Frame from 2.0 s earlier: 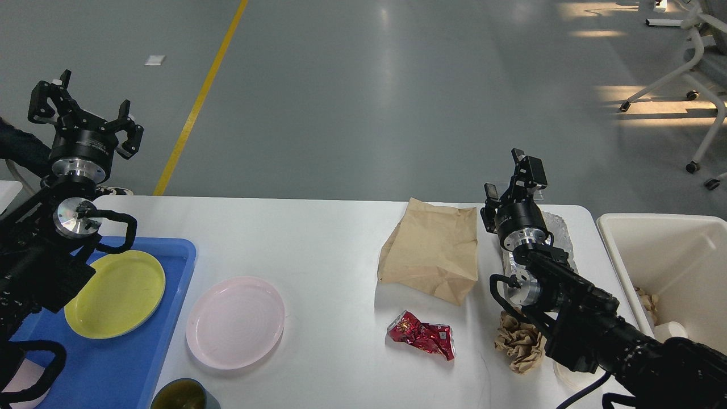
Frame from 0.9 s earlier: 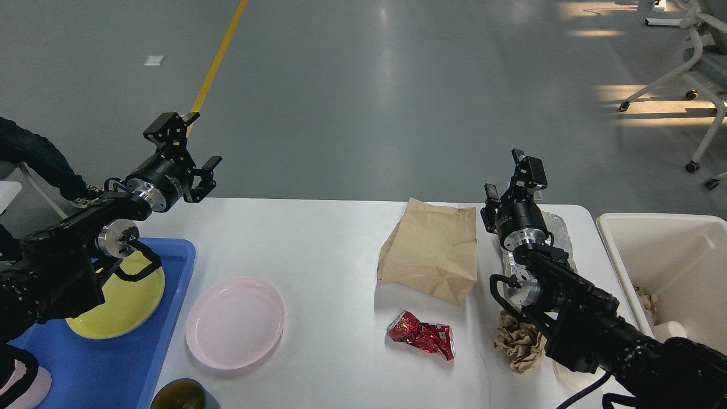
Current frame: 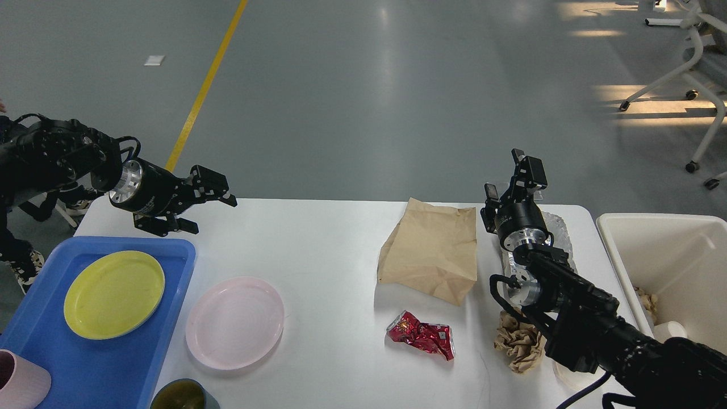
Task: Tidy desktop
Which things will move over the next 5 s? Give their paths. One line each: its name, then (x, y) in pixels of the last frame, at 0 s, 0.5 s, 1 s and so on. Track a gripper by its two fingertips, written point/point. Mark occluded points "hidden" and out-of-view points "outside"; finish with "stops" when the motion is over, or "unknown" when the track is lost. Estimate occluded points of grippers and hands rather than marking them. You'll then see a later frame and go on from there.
dark green mug: (185, 403) (185, 403) (185, 403) (185, 403) (185, 403) (185, 403) (194, 391) (203, 379) (181, 335) (123, 349) (90, 371)
robot's left gripper: (228, 209)/(190, 233) (183, 258)/(131, 271) (161, 311)/(104, 313) (169, 366)/(113, 357) (181, 387)/(128, 374) outside/(139, 404) outside (170, 402)/(170, 402) (167, 320)/(167, 320) (82, 355)/(82, 355) (55, 385)/(55, 385)

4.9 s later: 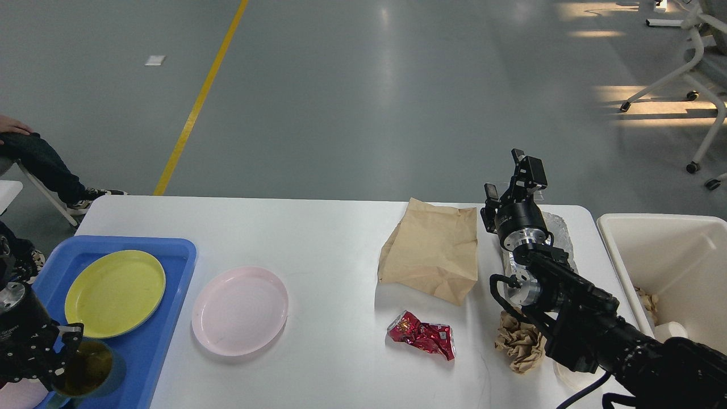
pink plate: (241, 311) (241, 311) (241, 311) (241, 311) (241, 311) (241, 311) (241, 311) (241, 311) (241, 311) (252, 344) (247, 331)
robot's left gripper: (57, 386)/(57, 386) (65, 388)/(65, 388) (81, 395)/(59, 403) (98, 371)/(38, 394) (96, 279)/(33, 293) (161, 248)/(102, 251) (234, 311)/(189, 317) (231, 337)/(189, 347) (217, 349)/(199, 354) (211, 372)/(211, 372) (204, 352)/(204, 352)

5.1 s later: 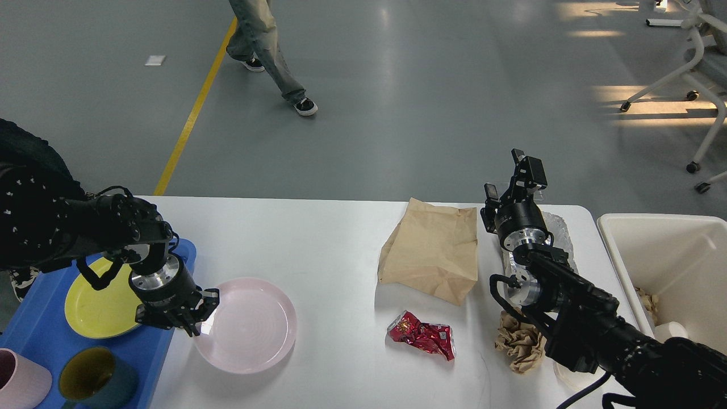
pink plate: (244, 325) (183, 293) (122, 260) (103, 275) (111, 283) (109, 290) (116, 292) stops
robot's left gripper: (195, 333)/(195, 333) (139, 255)/(139, 255) (60, 274)/(60, 274) (49, 299)/(49, 299) (62, 303)/(53, 307) (69, 277)/(25, 300) (90, 241)/(50, 273) (144, 172)/(144, 214) (107, 134)/(149, 165) (43, 110)/(99, 132) (68, 99)/(123, 121)

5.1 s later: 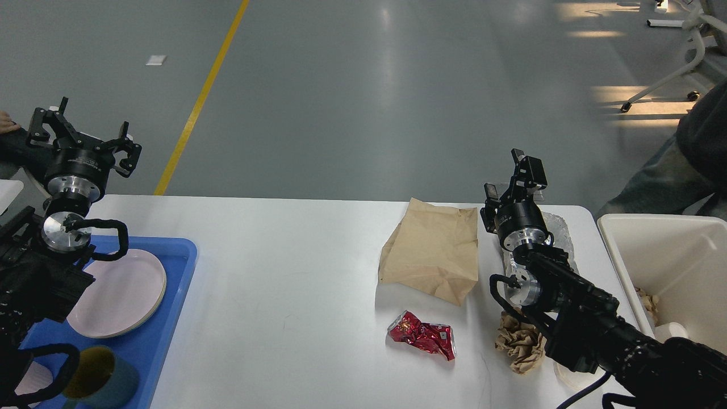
robot's left gripper: (73, 101)/(127, 122) (97, 110)/(149, 131) (141, 149)/(188, 168) (150, 160)/(196, 179) stops
robot's right gripper: (513, 146)/(488, 179) (513, 146)/(488, 179) (513, 146)/(488, 178) (513, 146)/(488, 179) (513, 147)/(488, 179) (513, 146)/(488, 179) (513, 146)/(488, 178) (539, 120)/(513, 154) (594, 116)/(565, 150) (595, 100)/(566, 135) (599, 93)/(564, 129)

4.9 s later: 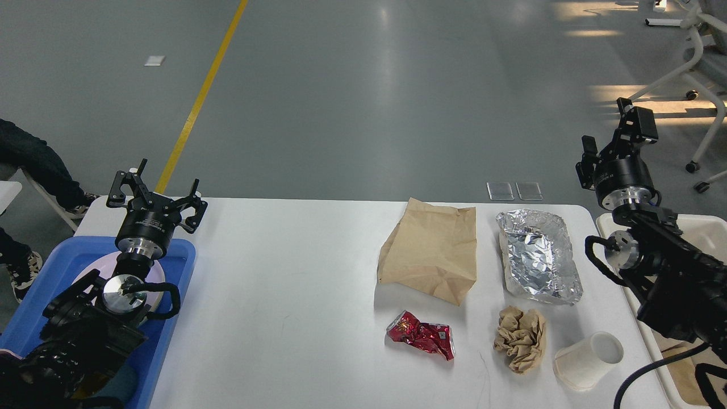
brown paper bag: (431, 251) (431, 251) (431, 251) (431, 251) (431, 251) (431, 251) (432, 252) (434, 253) (437, 237) (513, 118) (624, 191)
robot's right gripper: (613, 93)/(580, 129) (526, 131)/(514, 171) (498, 159)/(531, 185) (462, 215)/(510, 218) (461, 203)/(511, 205) (464, 235)/(505, 247) (453, 245)/(493, 256) (466, 262)/(466, 262) (463, 238)/(463, 238) (535, 129)/(535, 129) (693, 164)/(693, 164)

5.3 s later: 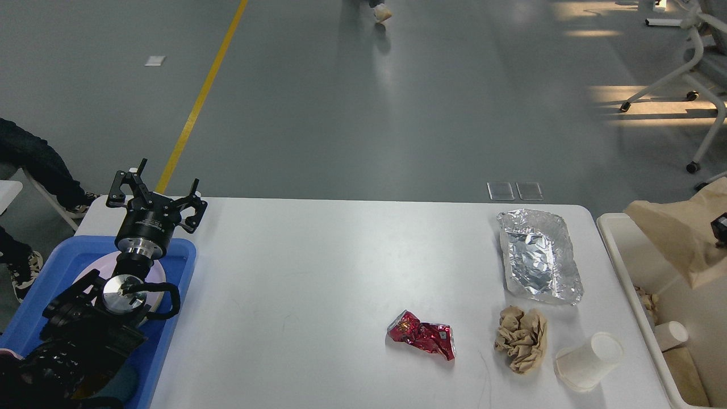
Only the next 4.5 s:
brown paper bag: (688, 233) (698, 292) (696, 323) (695, 353) stops
aluminum foil tray: (540, 257) (540, 257) (540, 257) (540, 257) (540, 257) (540, 257) (540, 257) (544, 238) (567, 183) (655, 137)
robot's right gripper: outside (724, 288)/outside (600, 174)/(651, 186) (505, 180)/(561, 174) (505, 240)/(553, 240) (487, 258)/(530, 263) (509, 275)/(509, 275) (506, 266)/(506, 266) (540, 165)/(540, 165) (623, 128)/(623, 128)

